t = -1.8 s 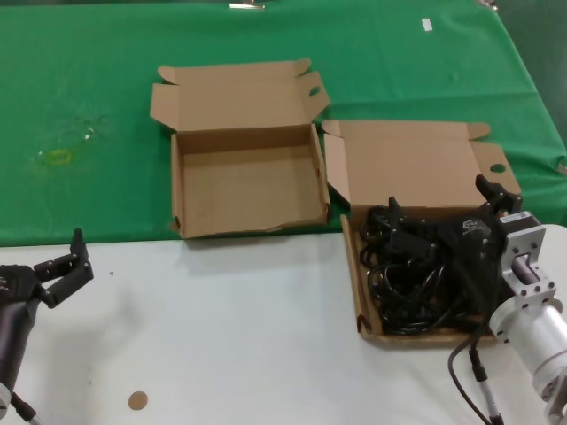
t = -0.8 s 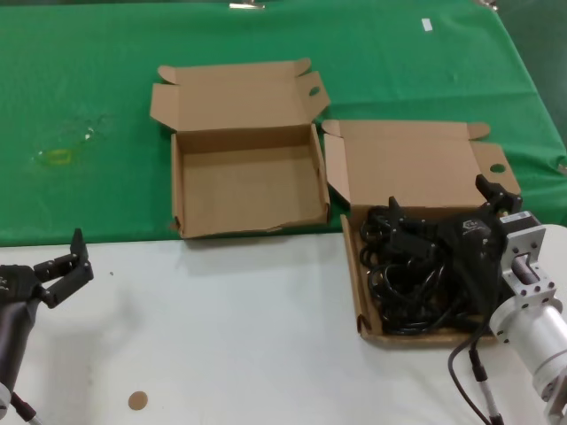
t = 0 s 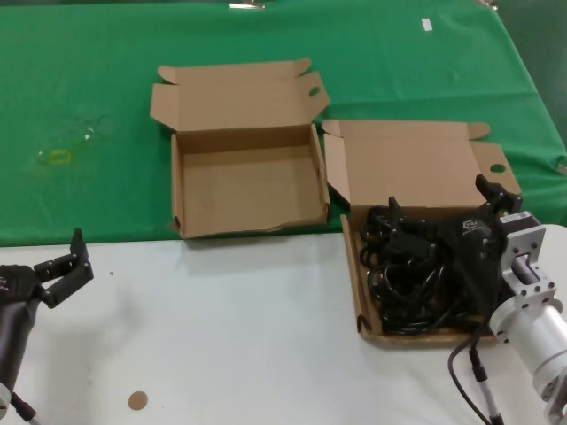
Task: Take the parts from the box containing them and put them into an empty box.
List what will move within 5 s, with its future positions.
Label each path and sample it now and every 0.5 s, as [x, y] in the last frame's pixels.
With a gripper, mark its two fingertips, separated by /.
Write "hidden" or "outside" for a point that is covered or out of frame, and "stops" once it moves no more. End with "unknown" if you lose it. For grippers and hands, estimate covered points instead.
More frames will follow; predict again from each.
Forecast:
robot's left gripper: outside/[93, 212] outside/[92, 211] outside/[87, 208] [15, 203]/[73, 202] [36, 199]/[56, 199] [42, 198]/[50, 198] stops
robot's right gripper: [416, 188]/[506, 172] [416, 188]/[506, 172] [417, 188]/[506, 172] [423, 176]/[513, 157] [396, 196]/[469, 131] [431, 248]/[453, 154] [476, 296]/[458, 204] [461, 283]/[442, 203] [451, 279]/[436, 221] [446, 275]/[437, 244] [447, 269]/[443, 254]

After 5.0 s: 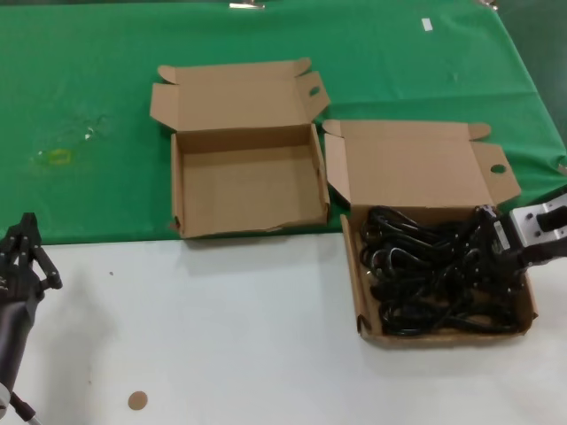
black bundled power cable: [432, 266] [406, 211] [322, 167] [257, 154] [243, 162] [241, 173] [240, 178] stops
robot's left gripper: [43, 198]/[49, 198] [43, 198]/[49, 198] [43, 198]/[49, 198] [43, 198]/[49, 198] [43, 198]/[49, 198] [43, 198]/[49, 198] [43, 198]/[49, 198] [38, 199]/[54, 198] [25, 201]/[66, 200] [5, 206]/[81, 205] outside/[92, 211]
robot's right gripper: [447, 269]/[443, 254] [419, 214]/[416, 199] [328, 152]/[325, 138] [251, 139]/[248, 125] [248, 138]/[246, 125] [249, 136]/[245, 114] [254, 139]/[247, 99] [238, 163]/[237, 91] [222, 177]/[246, 99] [244, 178]/[294, 112] [301, 178]/[371, 133]

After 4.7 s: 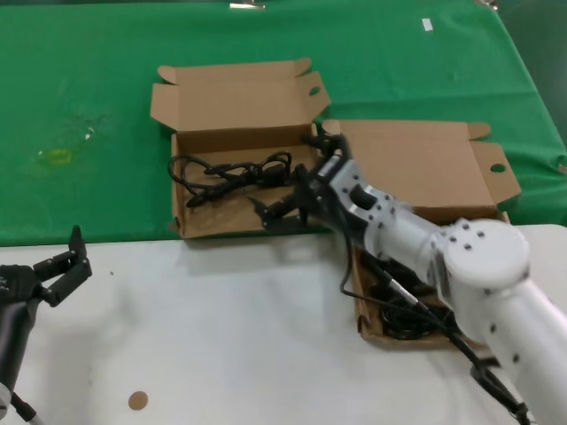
robot's right gripper: [263, 177]/[322, 119] [332, 180]/[408, 144] [410, 187]/[499, 170] [415, 188]/[504, 171] stops

